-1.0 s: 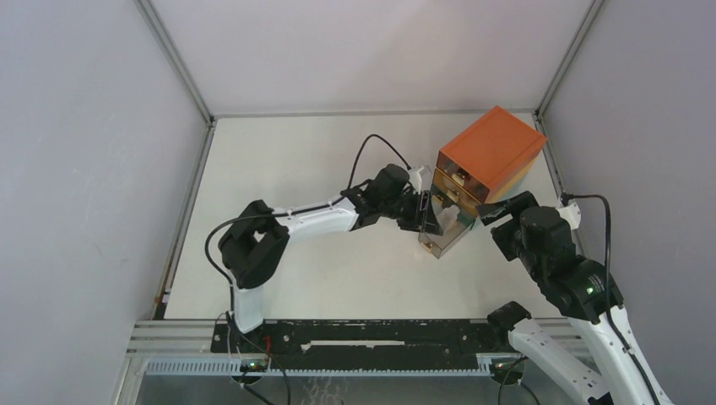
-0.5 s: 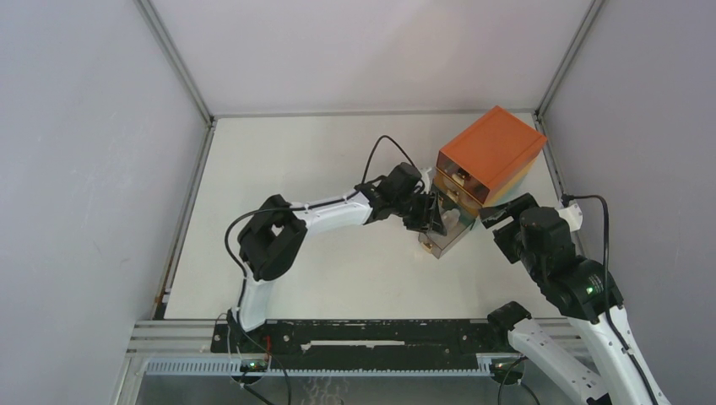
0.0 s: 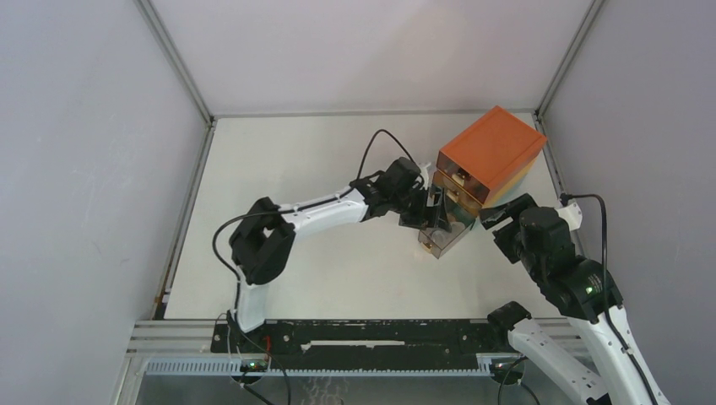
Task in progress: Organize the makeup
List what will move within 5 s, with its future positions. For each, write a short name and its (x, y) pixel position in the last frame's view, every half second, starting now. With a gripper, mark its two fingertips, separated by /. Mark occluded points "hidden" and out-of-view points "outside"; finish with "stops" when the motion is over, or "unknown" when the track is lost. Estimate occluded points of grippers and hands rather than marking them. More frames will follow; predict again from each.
clear drawer with gold knob: (445, 232) (444, 232) (444, 232) (450, 233) (454, 229) (458, 225) (462, 221) (467, 217) (470, 213) stops
robot's left gripper: (428, 228)/(451, 230) (388, 204)/(405, 205) (354, 201)/(371, 198) (356, 203)/(373, 201) (409, 250)/(420, 255) (433, 242)/(440, 243) (442, 216)/(450, 217) (361, 172)/(373, 171) (307, 178)/(323, 174) (390, 208)/(405, 209) (443, 220)/(454, 218)
robot's right gripper: (482, 212)/(498, 231) (442, 240)/(442, 240) (450, 238)/(450, 238) (452, 220)/(452, 220) (502, 169)/(505, 171) (500, 161)/(501, 162) (500, 170)/(501, 170) (429, 224)/(435, 223) (457, 226)/(457, 226) (512, 132)/(516, 135) (553, 106)/(560, 113)

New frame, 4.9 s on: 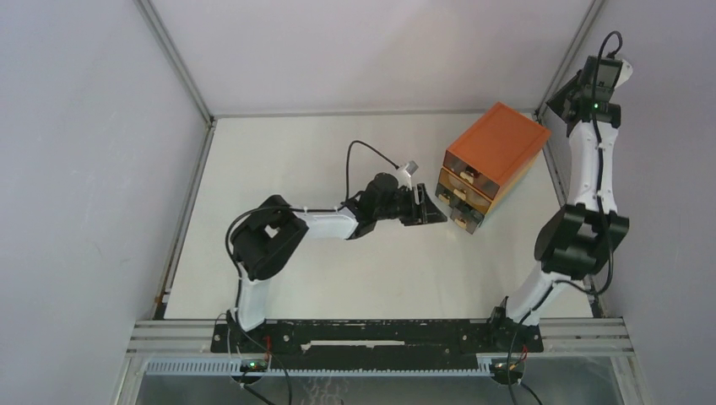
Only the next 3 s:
orange-topped drawer organizer: (492, 164) (492, 164) (477, 166) (444, 171) (424, 173) stops
clear drawer with gold knob: (472, 211) (473, 211) (460, 212) (430, 214) (412, 216) stops
robot's left gripper: (436, 220)/(447, 219) (457, 219)/(464, 217) (463, 218)/(465, 217) (428, 215)/(430, 215) (383, 210)/(386, 209) (382, 226)/(385, 225) (327, 187)/(347, 184)
robot's right gripper: (555, 101)/(562, 107) (543, 114)/(550, 121) (532, 125)/(536, 130) (493, 133)/(495, 137) (476, 151)/(479, 156) (475, 166)/(478, 171) (534, 147)/(543, 160)

